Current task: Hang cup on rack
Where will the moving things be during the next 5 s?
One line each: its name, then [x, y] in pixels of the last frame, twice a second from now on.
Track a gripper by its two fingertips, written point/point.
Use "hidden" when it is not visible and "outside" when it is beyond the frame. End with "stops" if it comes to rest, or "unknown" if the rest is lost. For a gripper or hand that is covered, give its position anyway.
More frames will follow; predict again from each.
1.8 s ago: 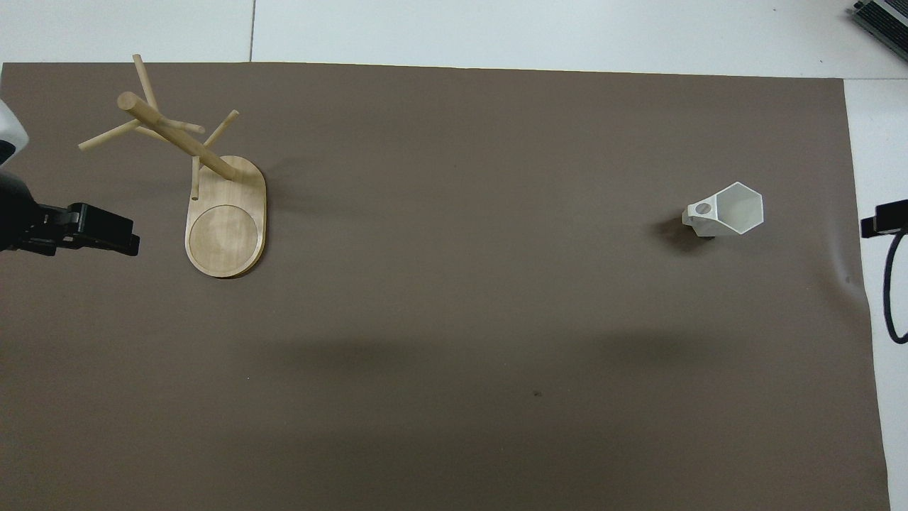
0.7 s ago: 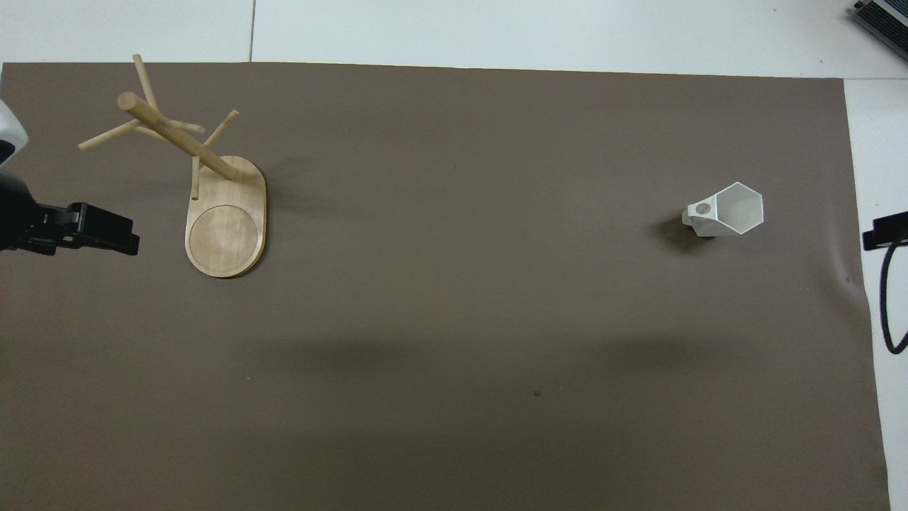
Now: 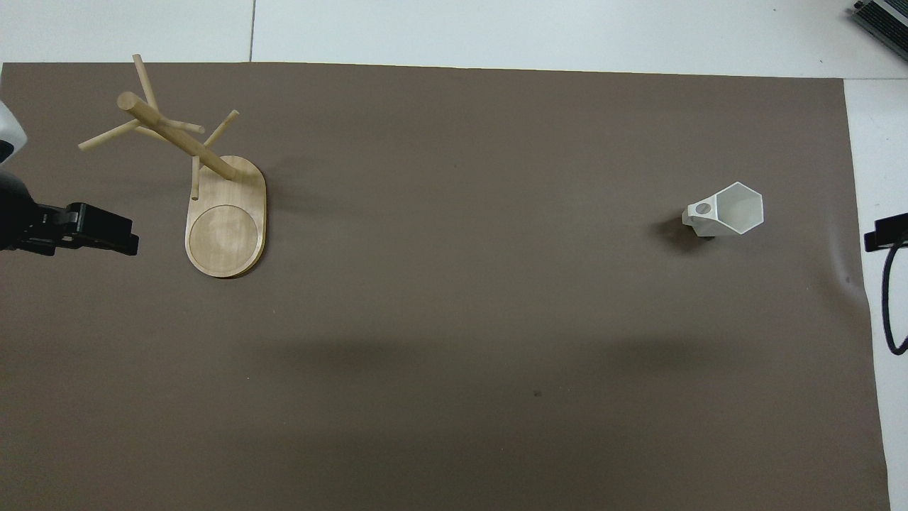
white hexagonal cup: [725, 210] [725, 210] [725, 210] [725, 210] [725, 210] [725, 210] [725, 210] [730, 211] [724, 211] [655, 196] [531, 202]
robot's right gripper: outside/[869, 245] outside/[865, 246] outside/[866, 240] [881, 233]/[813, 232] [820, 221]/[761, 221] [796, 213]/[741, 213] [787, 212]/[735, 213] [762, 214]/[748, 214] [749, 216]/[746, 216] [692, 198]/[689, 198] [563, 199]/[561, 199]

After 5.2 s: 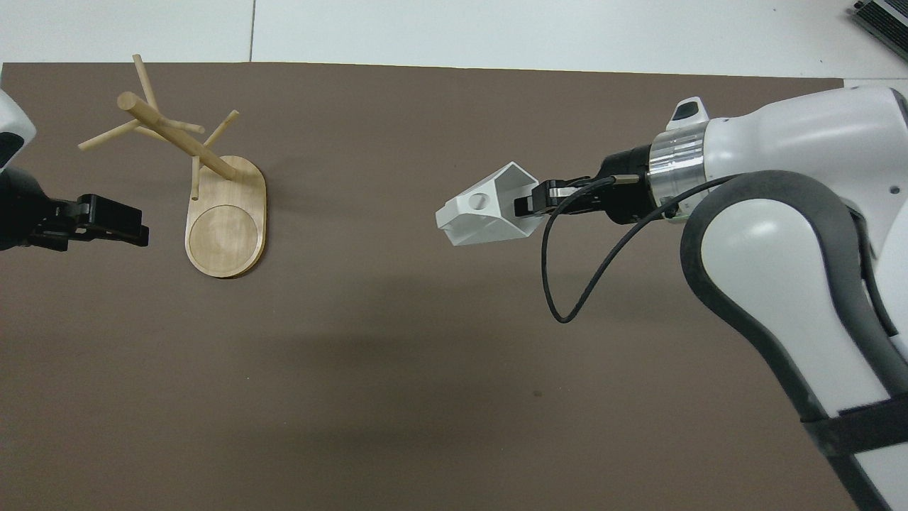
white hexagonal cup: [490, 206] [357, 227] [307, 244] [305, 242] [309, 237] [312, 236] [311, 234] [301, 225] [275, 190] [245, 144] [229, 129]
robot's left gripper: [138, 235]/[61, 240] [188, 199]/[127, 240] [237, 190]/[196, 255] [259, 190]/[247, 266] [275, 222]/[271, 295] [285, 219]/[284, 294] [290, 222]/[291, 274] [282, 215]/[285, 268] [250, 187]/[263, 234] [224, 159]/[249, 189] [212, 152]/[242, 171]
robot's right gripper: [521, 208]/[519, 208] [392, 233]/[390, 233] [346, 252]/[343, 251] [343, 251]/[340, 250] [346, 248]/[344, 247] [350, 244]/[348, 244] [351, 245]/[348, 244] [353, 243]/[343, 240] [390, 238]/[337, 220] [500, 200]/[445, 195] [672, 163]/[619, 154]

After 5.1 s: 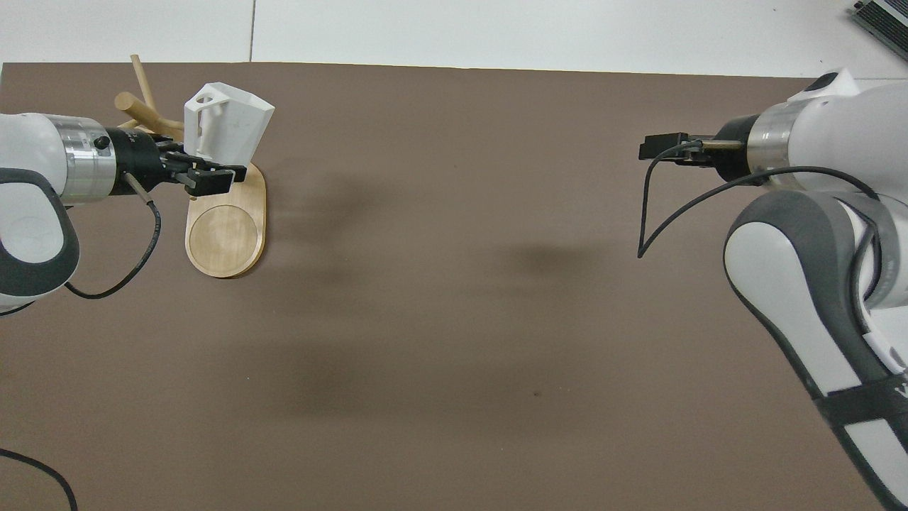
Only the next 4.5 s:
white hexagonal cup: [227, 126] [220, 136] [207, 140] stops
robot's left gripper: [207, 153]/[238, 170] [203, 166]/[234, 178] [179, 176]/[215, 191] [146, 177]/[190, 214] [145, 190]/[169, 257] [154, 198]/[130, 269] [132, 213]/[68, 248] [98, 223]/[18, 220] [88, 227]/[7, 215] [90, 231]/[10, 215]
robot's right gripper: [693, 160]/[638, 153] [785, 178]/[722, 173] [859, 191]/[786, 182] [896, 193]/[821, 180] outside/[851, 188] outside/[865, 199] outside/[833, 193] stops

